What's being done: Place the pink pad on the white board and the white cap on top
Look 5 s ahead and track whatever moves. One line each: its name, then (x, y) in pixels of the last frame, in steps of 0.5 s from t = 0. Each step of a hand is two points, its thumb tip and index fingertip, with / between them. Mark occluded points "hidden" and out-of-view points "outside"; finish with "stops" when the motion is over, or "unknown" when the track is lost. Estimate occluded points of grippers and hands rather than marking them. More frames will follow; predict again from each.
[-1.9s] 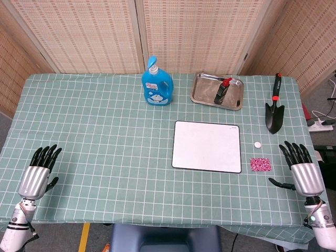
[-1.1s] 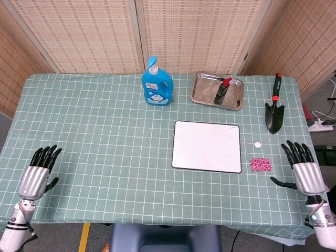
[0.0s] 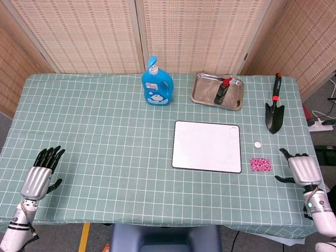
right robot hand: (275, 176)/(280, 150) (279, 176)/(277, 157) (276, 175)/(274, 160) (275, 171)/(274, 156) (273, 172)/(272, 155) (270, 173)/(269, 156) (267, 173)/(265, 156) (265, 172)/(262, 156) (264, 173)/(262, 156) (264, 173)/(261, 158) (262, 171)/(260, 157)

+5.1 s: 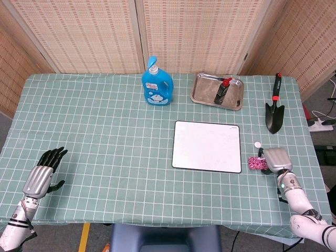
pink patterned pad: (258, 163) (235, 150) (214, 148) (214, 147) (213, 150) stops
right robot hand: (261, 171)/(259, 156) (239, 156)/(236, 142) (217, 154)/(214, 140) (221, 152)/(217, 136) (240, 151)/(238, 132) (264, 149)/(265, 135) (265, 150)/(266, 138) (263, 150)/(264, 139) (261, 150)/(262, 139) (259, 149)/(260, 139) (257, 150)/(258, 140)

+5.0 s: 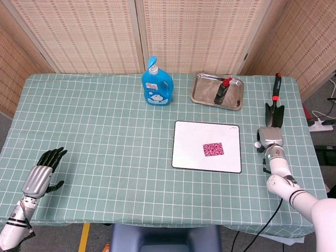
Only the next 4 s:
white round cap: (258, 145) (257, 145) (256, 144) (231, 143) (217, 145) (215, 147) stops
left robot hand: (64, 182)/(67, 151) (64, 182)/(67, 151) (64, 182)/(68, 151) (62, 181)/(65, 150) (61, 180)/(63, 148) (60, 180)/(62, 148) (60, 179)/(62, 148) (58, 179)/(60, 148) (55, 179)/(57, 148)
right robot hand: (257, 150)/(258, 140) (257, 150)/(258, 141) (255, 149)/(256, 140) (230, 148)/(230, 140) (217, 150)/(216, 142) (215, 152)/(214, 143) (220, 153)/(215, 137) (274, 145)/(282, 135) outside

